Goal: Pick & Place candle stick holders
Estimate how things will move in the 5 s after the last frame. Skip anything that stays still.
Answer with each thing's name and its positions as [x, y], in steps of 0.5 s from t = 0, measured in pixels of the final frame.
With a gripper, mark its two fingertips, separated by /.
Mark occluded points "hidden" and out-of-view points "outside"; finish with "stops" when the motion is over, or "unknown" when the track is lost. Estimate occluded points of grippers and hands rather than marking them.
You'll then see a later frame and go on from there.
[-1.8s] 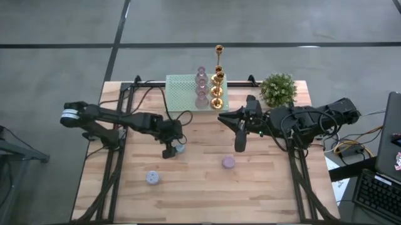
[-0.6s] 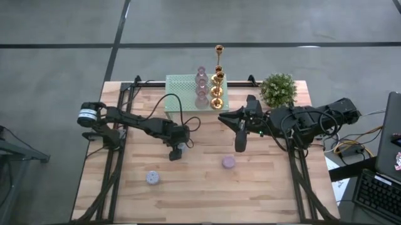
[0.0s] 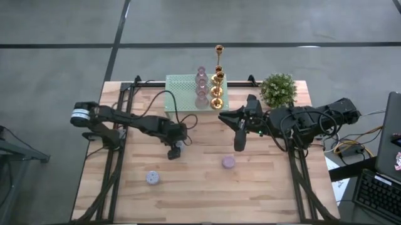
light blue candle tin: [179, 146] [175, 131] [178, 100] [180, 81] [181, 79] stops
robot's left gripper: [179, 141]/[180, 151] [175, 127]/[178, 138] [177, 95]/[183, 104] [178, 76]/[186, 83] [180, 74]/[187, 81] [180, 75]/[188, 82] [178, 74]/[187, 83] [171, 79]/[177, 89] [164, 110]/[166, 124] [158, 150]/[156, 165] [155, 164]/[153, 179]

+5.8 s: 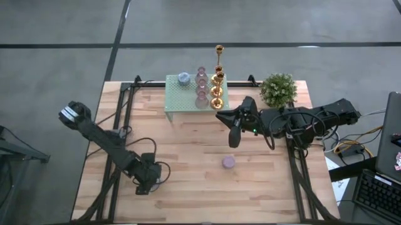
robot's left gripper: [154, 173]/[152, 187] [155, 175]/[153, 187] [153, 172]/[152, 185] [158, 154]/[159, 166] [172, 115]/[176, 126] [179, 90]/[186, 99] [180, 88]/[186, 97] [181, 85]/[188, 93] [182, 84]/[189, 93] [176, 85]/[183, 95] [177, 93]/[184, 103]
robot's right gripper: [216, 115]/[217, 114] [216, 115]/[217, 113] [216, 115]/[217, 113] [216, 115]/[217, 113] [216, 115]/[217, 114] [216, 117]/[217, 115] [216, 118]/[217, 116] [216, 118]/[217, 116] [216, 118]/[217, 117] [214, 128]/[215, 126] [227, 156]/[228, 154]

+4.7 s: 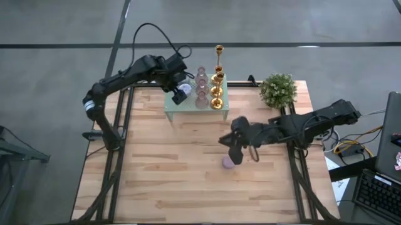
pinkish purple candle tin: [229, 162] [229, 162] [227, 163] [225, 164] [219, 165] [201, 169] [181, 171] [169, 169] stops
robot's left gripper: [175, 88]/[182, 97] [179, 101]/[185, 111] [188, 115]/[193, 128] [189, 118]/[193, 130] [189, 118]/[193, 130] [185, 124]/[189, 137] [182, 129]/[184, 143] [170, 145]/[169, 160] [161, 158]/[159, 172] [165, 164]/[163, 178] [167, 162]/[167, 175]
robot's right gripper: [218, 140]/[218, 138] [229, 161]/[231, 157] [230, 164]/[233, 153] [230, 168]/[232, 156] [221, 171]/[224, 161] [208, 175]/[210, 165] [184, 179]/[187, 170] [182, 172]/[184, 164] [202, 160]/[202, 160] [227, 143]/[227, 143] [240, 132]/[240, 132]

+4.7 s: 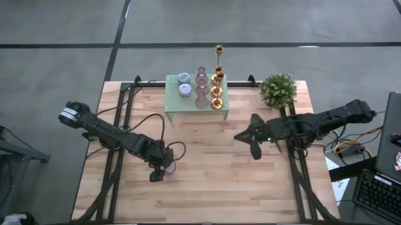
pinkish purple candle tin: [169, 167] [169, 167] [171, 168] [171, 168] [171, 168] [175, 166] [180, 161] [182, 142] [183, 112] [185, 100] [185, 101]
robot's left gripper: [165, 161]/[165, 174] [168, 163]/[168, 175] [169, 163]/[169, 176] [171, 162]/[171, 175] [170, 162]/[172, 174] [174, 162]/[175, 173] [178, 159]/[181, 170] [180, 141]/[185, 150] [179, 104]/[187, 111] [181, 100]/[189, 107] [181, 98]/[191, 106]
robot's right gripper: [233, 139]/[233, 139] [241, 132]/[241, 132] [241, 131]/[241, 131] [242, 131]/[242, 131] [246, 131]/[246, 131] [246, 134]/[246, 134] [248, 145]/[248, 145] stops

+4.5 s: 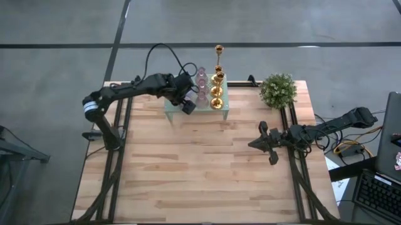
robot's left gripper: [181, 100]/[189, 107] [181, 98]/[191, 106] [184, 92]/[194, 100] [182, 99]/[185, 103] [177, 125]/[177, 125] [171, 138]/[171, 138] [160, 137]/[160, 137] [153, 132]/[153, 132] [158, 137]/[158, 137] [158, 142]/[158, 142] [158, 143]/[158, 143]

